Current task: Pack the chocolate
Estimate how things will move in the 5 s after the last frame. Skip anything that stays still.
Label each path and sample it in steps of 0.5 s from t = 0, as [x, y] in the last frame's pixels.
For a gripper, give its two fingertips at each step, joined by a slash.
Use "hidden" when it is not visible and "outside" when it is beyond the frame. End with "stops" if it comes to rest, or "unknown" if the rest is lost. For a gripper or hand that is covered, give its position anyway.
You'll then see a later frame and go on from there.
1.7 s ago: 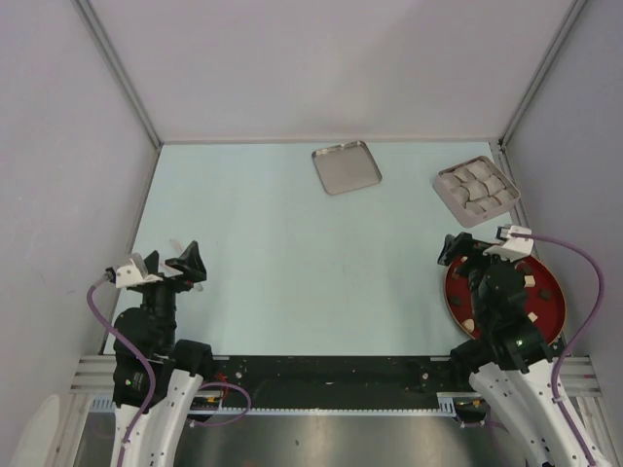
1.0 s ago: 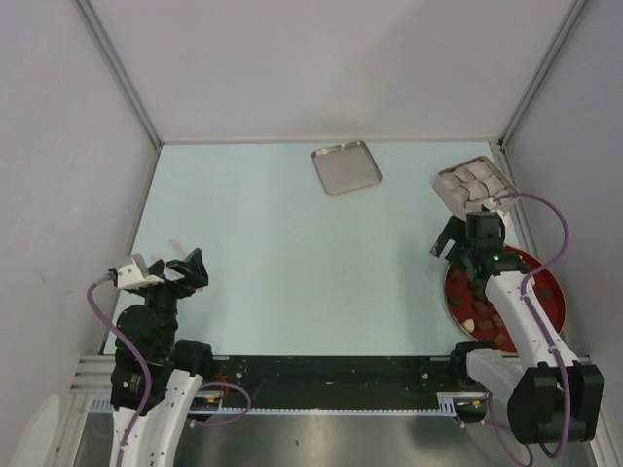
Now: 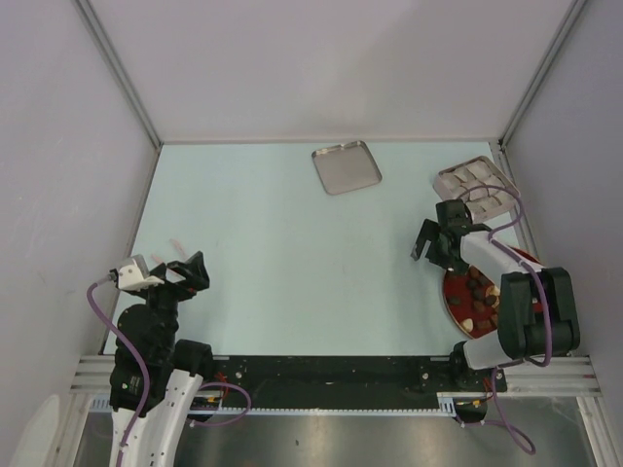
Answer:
round red plate: [502, 295] [423, 268] [369, 253] [320, 240] stops
square tin with paper cups: [477, 191] [477, 191] [477, 191] [477, 191] [477, 191] [472, 192] [451, 195] [403, 200] stops
white chocolate block: hidden [438, 282] [396, 268] [346, 251] stops
white chocolate square: hidden [422, 268] [378, 256] [327, 242] stops
rounded white chocolate: [497, 289] [423, 263] [368, 247] [318, 234] stops
robot's left gripper: [165, 263]/[198, 251] [165, 263]/[199, 251] [165, 263]/[199, 252] [166, 263]/[200, 252] [168, 262]/[201, 252] [171, 260]/[205, 251] [171, 260]/[205, 251] [171, 260]/[205, 251] [170, 261]/[203, 250] [180, 267]/[210, 250] [170, 271]/[195, 252]
robot's right gripper: [417, 258]/[446, 270] [348, 252]/[378, 252] [247, 248]/[274, 237] [296, 204]/[323, 194] [422, 175]/[451, 180] [427, 192]/[455, 195] [391, 195]/[419, 193] [344, 196]/[371, 190] [392, 158]/[425, 161] [402, 190]/[435, 194] [395, 202]/[429, 202]

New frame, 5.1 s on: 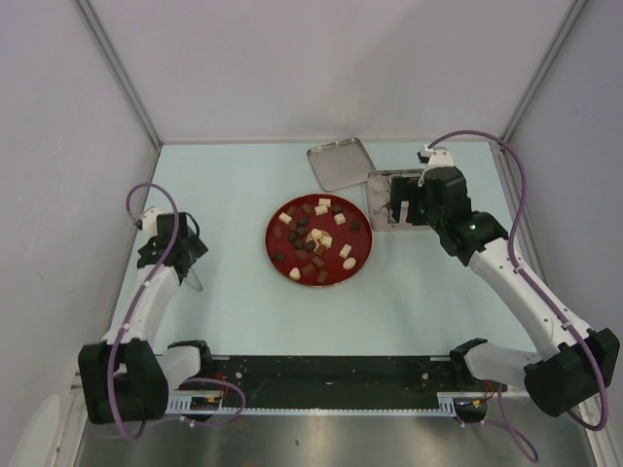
pink-tipped metal tongs: [181, 267] [181, 267] [181, 267] [185, 261] [200, 242] [246, 220] [293, 204] [321, 188] [335, 181] [342, 180] [344, 183]
robot's left gripper: [170, 269]/[193, 250] [177, 259]/[189, 249] [177, 253]/[185, 247] [182, 247]/[182, 247] [189, 216]/[189, 216] [244, 190]/[244, 190] [289, 174]/[289, 174] [318, 161]/[318, 161] [330, 153]/[330, 153] [337, 153]/[337, 153] [338, 156]/[339, 155]
robot's right gripper: [391, 206]/[426, 204] [397, 209]/[432, 207] [398, 211]/[433, 209] [395, 213]/[430, 210] [378, 217]/[410, 212] [348, 217]/[373, 215] [323, 215]/[339, 218] [321, 202]/[331, 208] [329, 197]/[335, 202] [334, 194]/[335, 196] [337, 197]/[338, 197]

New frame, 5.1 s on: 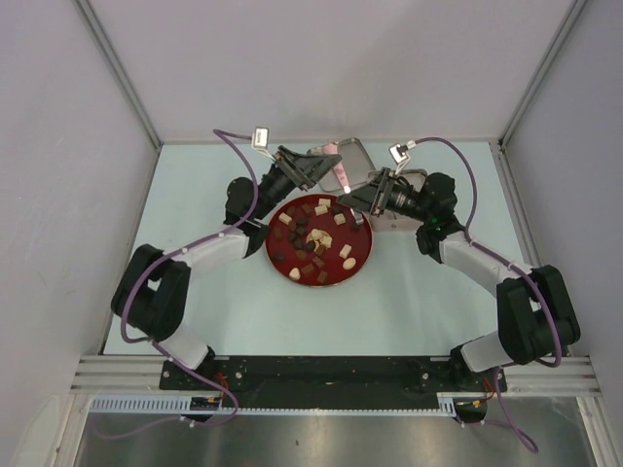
pink-tipped metal tongs: [345, 184] [340, 196] [336, 206] [330, 212] [329, 219] [327, 225] [327, 229] [331, 235] [347, 247] [353, 248] [354, 251]
robot's left gripper: [336, 156]/[338, 154] [306, 154]/[328, 153] [317, 189]/[339, 184] [322, 197]/[332, 192] [328, 201]/[331, 198] [325, 211]/[327, 207] [322, 214]/[323, 209] [278, 218]/[293, 202] [202, 225]/[238, 220] [201, 232]/[238, 231] [200, 232]/[237, 231]
robot's right gripper: [338, 198]/[339, 198] [341, 210]/[344, 210] [331, 220]/[334, 219] [327, 224]/[331, 222] [327, 231]/[332, 228] [322, 238]/[331, 233] [324, 239]/[329, 237] [333, 247]/[337, 245] [351, 258]/[355, 256] [357, 263]/[363, 260] [357, 268]/[366, 265]

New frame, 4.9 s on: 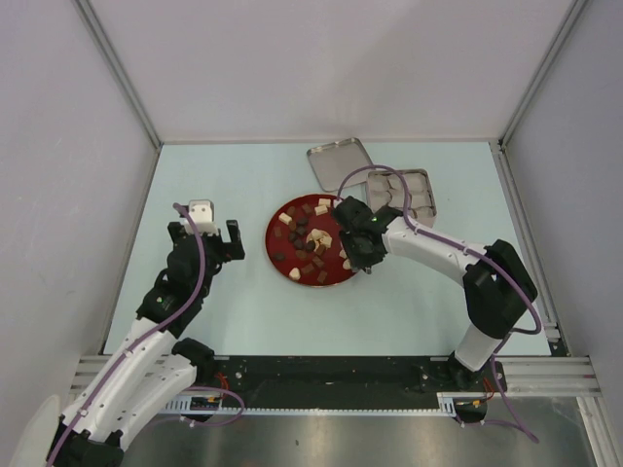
pink-tipped metal tongs: [354, 250] [352, 256] [348, 257] [347, 253] [372, 225] [414, 195] [424, 189] [423, 189] [419, 190] [403, 192] [366, 214]
white chocolate block: [345, 251] [345, 251] hidden hidden hidden hidden hidden hidden [415, 184] hidden [415, 184]
robot's right gripper: [357, 268]/[366, 265] [354, 271]/[364, 268] [348, 273]/[356, 271] [349, 269]/[356, 267] [380, 225]/[387, 224] [421, 195]/[427, 195] [421, 198]/[427, 198] [420, 199]/[426, 200] [418, 198]/[427, 198] [406, 196]/[416, 195] [364, 224]/[374, 220]

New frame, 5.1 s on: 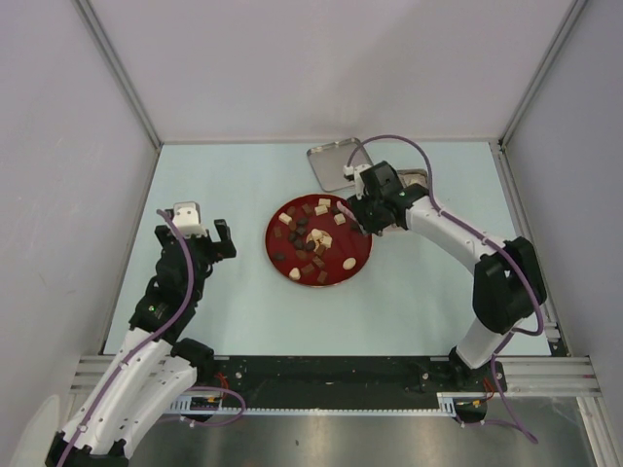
pink-tipped metal tongs: [358, 219] [347, 248] [348, 249] [347, 250] [351, 246] [369, 222] [399, 199] [408, 197] [406, 198] [405, 198] [400, 197]
white chocolate square: [326, 241] [326, 241] [326, 241] [325, 241] [329, 235] [348, 206] [387, 179] hidden hidden hidden hidden
robot's right gripper: [362, 229]/[371, 224] [352, 255]/[359, 247] [357, 257]/[364, 249] [355, 262]/[362, 254] [357, 259]/[361, 253] [371, 232]/[376, 228] [400, 210]/[407, 208] [407, 209]/[413, 207] [406, 208]/[412, 206] [406, 208]/[414, 206] [401, 206]/[410, 204]

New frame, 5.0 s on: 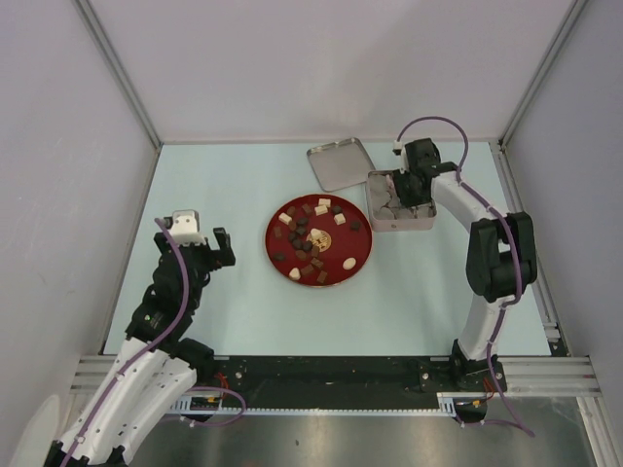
pink-tipped metal tongs: [402, 196] [360, 223] [334, 243] [334, 248] [333, 245] [333, 243] [335, 243] [331, 240] [326, 239] [325, 238] [344, 223]
rounded white chocolate: [316, 233] [316, 233] [316, 233] [316, 233] [313, 231] [311, 229] [310, 228] [308, 226] [306, 226] hidden hidden
robot's right gripper: [401, 206]/[410, 204] [353, 228]/[362, 223] [338, 255]/[346, 248] [339, 260]/[347, 253] [337, 254]/[343, 249] [342, 255]/[346, 251] [347, 256]/[350, 253] [339, 256]/[345, 250] [332, 251]/[339, 244] [332, 250]/[338, 244] [348, 238]/[354, 233]

